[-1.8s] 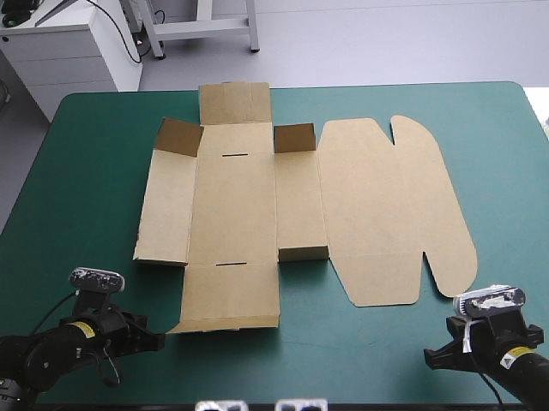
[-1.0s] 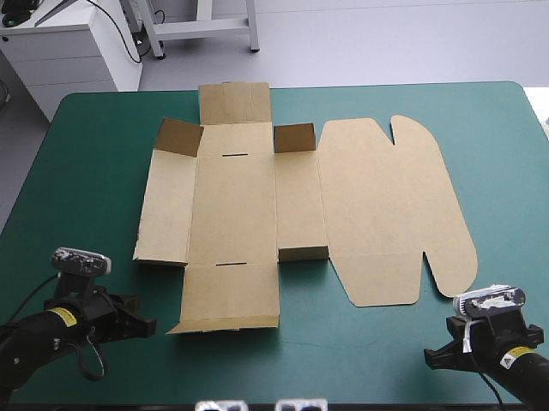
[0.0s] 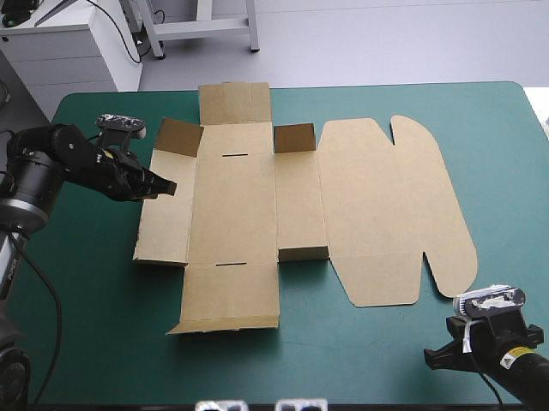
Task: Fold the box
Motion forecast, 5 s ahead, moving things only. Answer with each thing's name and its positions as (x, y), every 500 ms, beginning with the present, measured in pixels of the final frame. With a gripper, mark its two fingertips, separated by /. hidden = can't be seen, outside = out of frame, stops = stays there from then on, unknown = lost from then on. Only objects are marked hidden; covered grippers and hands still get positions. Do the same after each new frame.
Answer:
brown cardboard box: (305, 212) (305, 212) (305, 212) (305, 212) (311, 208) (319, 202) (326, 197) (347, 223) (334, 249) (319, 261) (308, 268)
left gripper: (174, 189)/(168, 187) (113, 175)/(109, 187) (111, 181)/(89, 197) (144, 208)/(122, 223) (165, 204)/(147, 214) (182, 189)/(167, 194) (199, 175)/(188, 174) (235, 166)/(228, 159) (252, 161)/(247, 153) (254, 170)/(251, 162) (255, 180)/(253, 172)
right gripper: (425, 358)/(448, 325) (425, 358)/(448, 325) (425, 358)/(448, 325) (425, 358)/(448, 325) (425, 358)/(448, 325) (425, 358)/(448, 325) (425, 358)/(448, 325) (425, 358)/(448, 325) (425, 358)/(448, 325) (422, 349)/(441, 315) (422, 331)/(440, 292)

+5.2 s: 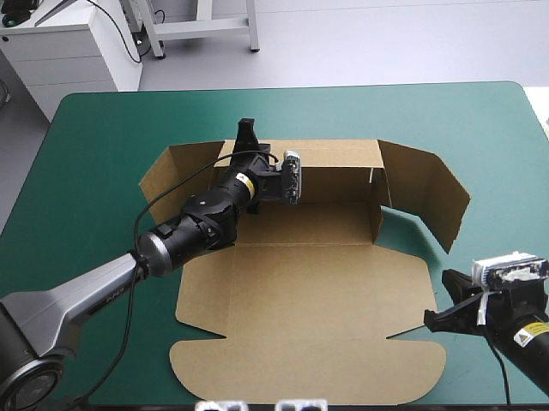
brown cardboard box: (306, 270) (307, 268) (307, 268) (305, 267) (304, 267) (297, 268) (293, 270) (281, 273) (274, 275) (276, 274) (280, 274)
right gripper: (425, 319)/(443, 277) (418, 214)/(436, 193) (402, 136)/(428, 135) (388, 108)/(409, 119) (383, 121)/(406, 136) (380, 146)/(399, 154) (378, 204)/(383, 188) (378, 232)/(368, 207) (374, 240)/(355, 215) (367, 237)/(346, 214) (352, 235)/(339, 213)

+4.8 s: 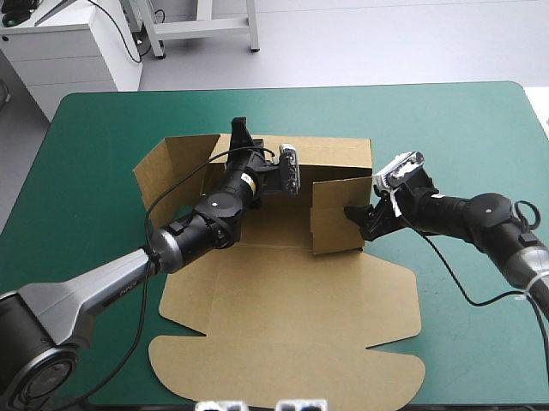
brown cardboard box: (280, 274) (280, 274) (280, 274) (285, 270) (290, 266) (291, 265) (292, 265) (290, 265) stops
right gripper: (362, 233)/(345, 210) (336, 238)/(331, 218) (310, 243)/(317, 226) (320, 238)/(322, 213) (349, 228)/(360, 208) (382, 188)/(398, 157) (374, 116)/(400, 108) (365, 123)/(388, 131) (362, 155)/(385, 155) (363, 192)/(381, 180) (370, 231)/(373, 202)

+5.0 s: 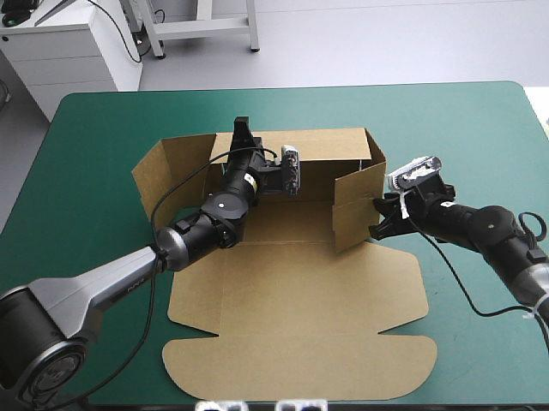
brown cardboard box: (287, 267) (287, 267) (290, 263) (293, 265) (295, 267) (302, 274) (307, 279) (311, 281) (317, 283) (325, 285) (333, 287)
left gripper: (255, 177)/(254, 169) (255, 177)/(254, 169) (254, 177)/(253, 168) (261, 191)/(261, 155) (268, 206)/(271, 145) (297, 227)/(303, 178) (272, 218)/(274, 183) (175, 168)/(166, 150) (136, 153)/(122, 141) (136, 160)/(122, 149) (137, 167)/(123, 156)
right gripper: (371, 231)/(373, 202) (364, 225)/(355, 197) (352, 229)/(342, 207) (350, 222)/(351, 198) (349, 214)/(360, 189) (346, 215)/(357, 190) (345, 217)/(355, 191) (346, 218)/(355, 192) (350, 215)/(362, 193) (357, 209)/(375, 194) (364, 202)/(387, 196)

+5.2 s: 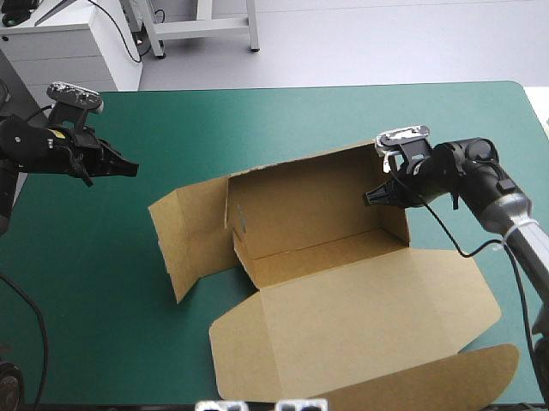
brown cardboard box: (336, 288) (328, 266) (327, 267) (322, 265) (318, 263) (335, 237) (343, 211) (350, 219) (345, 223) (342, 222) (332, 221)
left gripper: (137, 170)/(123, 159) (139, 170)/(124, 158) (140, 169)/(126, 158) (140, 168)/(126, 158) (141, 168)/(127, 158) (138, 164)/(125, 156) (159, 156)/(153, 150) (203, 146)/(202, 141) (232, 134)/(231, 129) (246, 129)/(246, 122) (256, 137)/(256, 130)
right gripper: (367, 199)/(392, 196) (356, 172)/(380, 174) (347, 158)/(365, 168) (347, 164)/(366, 174) (347, 170)/(367, 181) (383, 152)/(400, 163) (413, 135)/(427, 146) (409, 139)/(425, 149) (391, 140)/(410, 149) (385, 140)/(404, 150) (375, 142)/(397, 151)

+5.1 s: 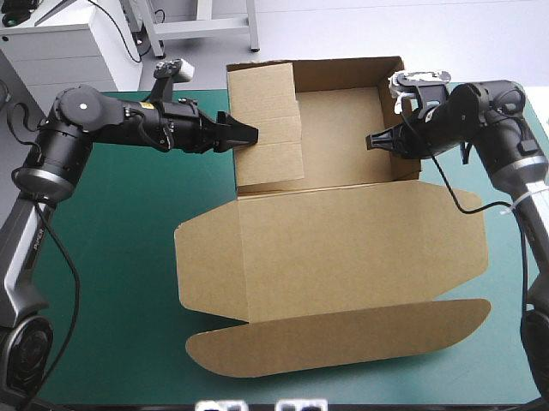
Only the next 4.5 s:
brown cardboard box: (329, 221) (318, 220) (310, 216) (306, 214) (315, 227) (311, 252) (304, 253) stops
left gripper: (257, 139)/(257, 132) (256, 134)/(255, 127) (253, 135)/(247, 128) (247, 143)/(233, 138) (253, 152)/(240, 149) (256, 174)/(245, 172) (251, 172)/(240, 170) (236, 164)/(223, 155) (221, 156)/(207, 139) (208, 149)/(193, 126)
right gripper: (373, 142)/(395, 151) (369, 140)/(390, 149) (366, 138)/(387, 148) (366, 139)/(387, 150) (371, 150)/(393, 160) (364, 177)/(383, 189) (358, 180)/(377, 192) (355, 174)/(371, 187) (352, 168)/(366, 182) (349, 163)/(362, 178)

